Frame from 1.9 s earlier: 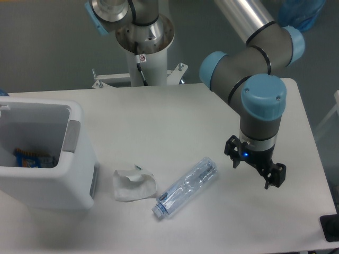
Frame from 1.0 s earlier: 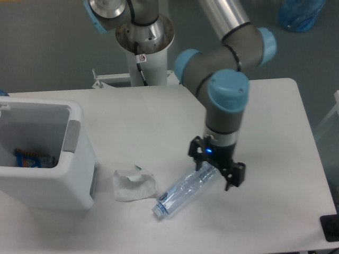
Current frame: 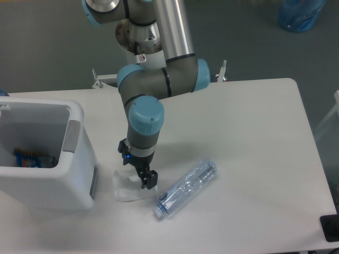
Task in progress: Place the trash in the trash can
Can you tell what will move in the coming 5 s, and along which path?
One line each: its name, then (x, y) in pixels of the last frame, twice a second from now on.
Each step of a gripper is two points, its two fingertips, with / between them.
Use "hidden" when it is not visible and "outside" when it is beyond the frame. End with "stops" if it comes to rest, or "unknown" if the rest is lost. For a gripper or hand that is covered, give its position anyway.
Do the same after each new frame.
crumpled white wrapper: (135, 185) (135, 187) (145, 185) (146, 183) (129, 191) (107, 190) (71, 169) (41, 155) (41, 154) (50, 156) (51, 156)
gripper: (144, 185)/(127, 164) (134, 184)/(127, 173) (134, 185)/(134, 185) (135, 180)/(135, 180) (111, 186)/(111, 186) (92, 184)/(92, 184) (52, 155)/(52, 155) (19, 145)/(19, 145) (16, 152)/outside (44, 160)/(17, 131) (132, 190)/(99, 166)

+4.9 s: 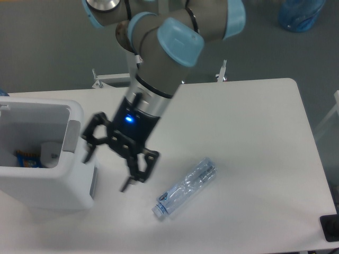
clear plastic bottle: (186, 188) (186, 188) (186, 188) (186, 188) (186, 188) (186, 188) (186, 188) (184, 189) (172, 190) (142, 190) (98, 177)
gripper: (119, 188)/(86, 162) (176, 208)/(144, 187) (193, 213)/(166, 193) (186, 215)/(162, 196) (181, 213)/(159, 193) (179, 211)/(158, 191) (179, 211)/(161, 195) (176, 211)/(163, 199) (171, 212)/(157, 201) (144, 206)/(126, 194) (103, 194)/(80, 178)

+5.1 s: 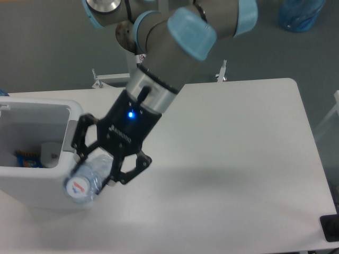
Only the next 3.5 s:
clear plastic bottle: (93, 175) (56, 143) (28, 129) (16, 135) (26, 151) (26, 149) (26, 147) (25, 145)
gripper: (99, 192)/(76, 175) (65, 157)/(43, 132) (40, 143)/(20, 115) (4, 146)/outside (10, 158)/outside (51, 164)/(24, 124) (157, 170)/(121, 140) (215, 185)/(179, 168)

